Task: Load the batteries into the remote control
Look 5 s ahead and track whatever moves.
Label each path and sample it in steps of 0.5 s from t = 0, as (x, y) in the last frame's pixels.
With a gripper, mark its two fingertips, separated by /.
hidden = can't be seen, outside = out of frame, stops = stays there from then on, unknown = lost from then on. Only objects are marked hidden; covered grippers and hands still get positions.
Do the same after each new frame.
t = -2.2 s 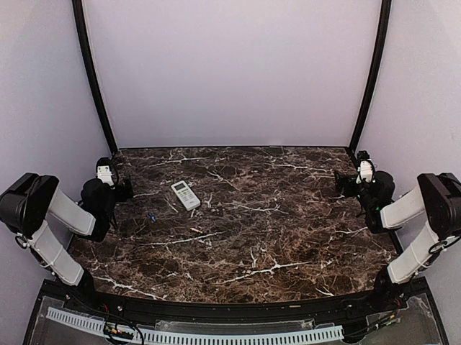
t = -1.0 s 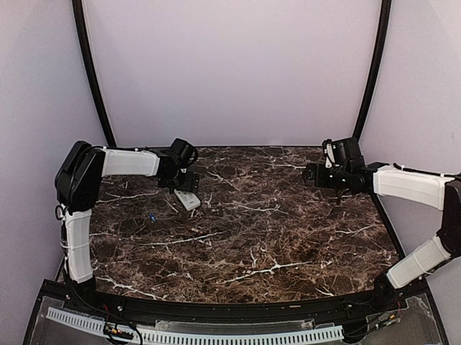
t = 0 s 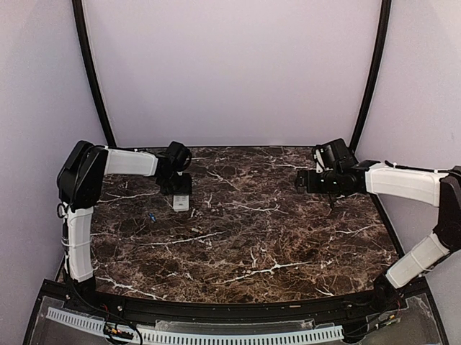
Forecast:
white remote control: (181, 196) (200, 166) (220, 136) (231, 137) (238, 142) (238, 138) (238, 134) (237, 131) (235, 129) (237, 135) (236, 140)
white battery cover: hidden hidden hidden hidden hidden hidden hidden hidden (249, 154) (251, 160) (250, 165)
robot's left gripper: (176, 193)/(190, 192) (177, 195)/(191, 194) (214, 122)/(227, 131) (233, 122)/(240, 139) (237, 124)/(244, 141) (224, 115)/(243, 130) (230, 126)/(234, 128) (226, 126)/(229, 127) (228, 124)/(231, 127) stops
robot's right gripper: (296, 183)/(321, 183) (290, 176)/(315, 175) (276, 140)/(277, 120) (241, 163)/(231, 134) (229, 166)/(222, 148) (220, 148)/(229, 134) (225, 148)/(240, 134) (234, 151)/(254, 125) (241, 162)/(244, 146) (238, 162)/(236, 159) (242, 165)/(240, 162)

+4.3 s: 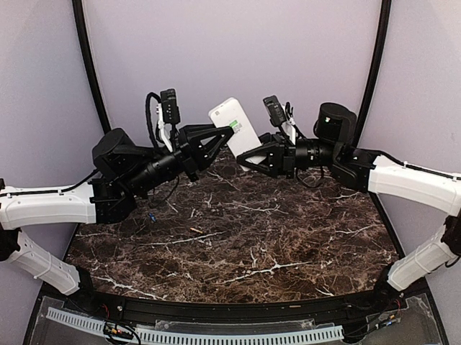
white remote control: (237, 134) (236, 138) (236, 143) (237, 161) (239, 176) (239, 172) (237, 163) (236, 159) (234, 158) (232, 154) (230, 153)
white battery cover: (251, 159) (250, 163) (249, 168) (245, 182) (242, 195) (243, 191) (245, 183) (244, 180) (243, 178) (241, 173) (239, 172)
robot's left gripper: (229, 127)/(231, 129) (229, 126)/(230, 129) (228, 130)/(230, 133) (232, 159)/(234, 161) (237, 178)/(239, 181) (233, 156)/(235, 158) (232, 154)/(235, 156) (230, 153)/(233, 155) (227, 151)/(230, 152) (226, 148)/(229, 150) (222, 147)/(225, 149)
robot's right gripper: (238, 160)/(236, 153) (240, 164)/(239, 161) (243, 164)/(242, 158) (248, 181)/(252, 174) (249, 191)/(256, 187) (248, 181)/(257, 181) (249, 168)/(253, 170) (247, 173)/(251, 174) (247, 180)/(250, 180) (246, 175)/(246, 177) (247, 174)/(246, 175)

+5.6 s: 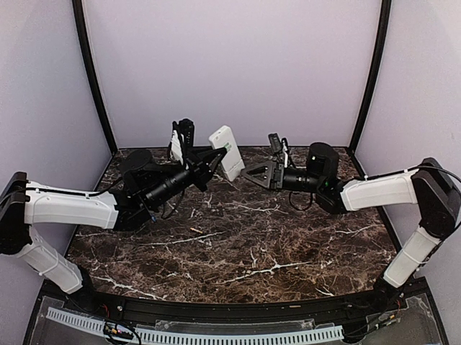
white remote control: (227, 153) (226, 151) (222, 154) (223, 158) (226, 156) (228, 154) (232, 164) (247, 213) (247, 235) stops
white battery cover: (236, 172) (235, 170) (226, 235) (252, 267) stops
robot's left gripper: (222, 148)/(225, 150) (220, 146)/(223, 148) (218, 150)/(221, 152) (220, 155)/(223, 157) (221, 151)/(224, 152) (222, 150)/(224, 151) (210, 147)/(231, 153) (170, 138)/(199, 139) (166, 144)/(196, 146) (166, 144)/(196, 146) (160, 146)/(190, 147)
robot's right gripper: (242, 173)/(245, 176) (238, 169)/(239, 171) (241, 168)/(241, 168) (246, 167)/(253, 165) (222, 167)/(243, 146) (217, 164)/(230, 150) (223, 173)/(235, 160) (246, 224)/(251, 211) (247, 246)/(248, 233) (248, 246)/(249, 228) (220, 216)/(225, 201)

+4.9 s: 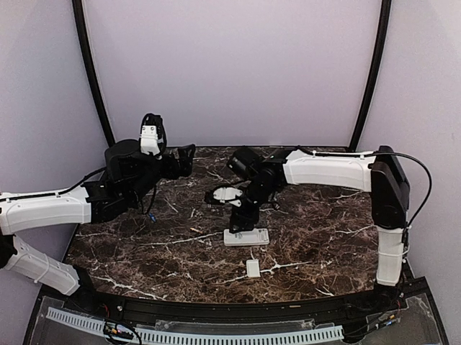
gold battery: (196, 231) (196, 231) (196, 231) hidden hidden hidden hidden (204, 238) (214, 232) (226, 216) (259, 188)
robot's left gripper: (164, 145)/(193, 147) (134, 152)/(162, 147) (122, 160)/(150, 154) (113, 173)/(139, 166) (123, 176)/(150, 172) (124, 176)/(150, 172) (123, 176)/(149, 171) (123, 175)/(149, 171) (136, 175)/(159, 176) (161, 182)/(180, 191) (217, 211)/(225, 234)
robot's right gripper: (231, 232)/(234, 214) (191, 224)/(201, 212) (189, 218)/(199, 205) (188, 240)/(197, 227) (193, 237)/(200, 226) (196, 234)/(200, 229) (200, 235)/(201, 234) (205, 245)/(206, 244) (213, 236)/(214, 236) (226, 222)/(226, 221) (264, 191)/(265, 191)

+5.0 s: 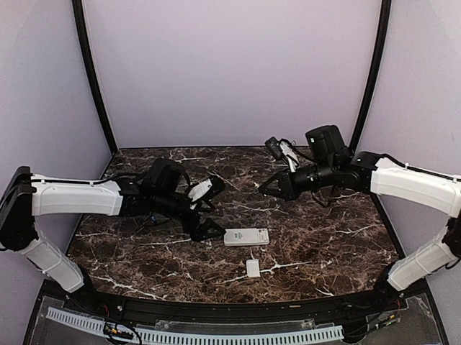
gold battery: (258, 186) (282, 211) hidden (261, 224) (262, 231) stops
robot's left gripper: (215, 210)/(224, 233) (227, 227)/(232, 249) (229, 233)/(232, 249) stops
robot's right gripper: (259, 190)/(260, 189) (281, 217)/(283, 217) (276, 222)/(277, 222) (261, 223)/(262, 223) (262, 228)/(263, 228) (262, 228)/(264, 227) (263, 228)/(266, 227) (255, 221)/(260, 219) (256, 226)/(260, 224) stops

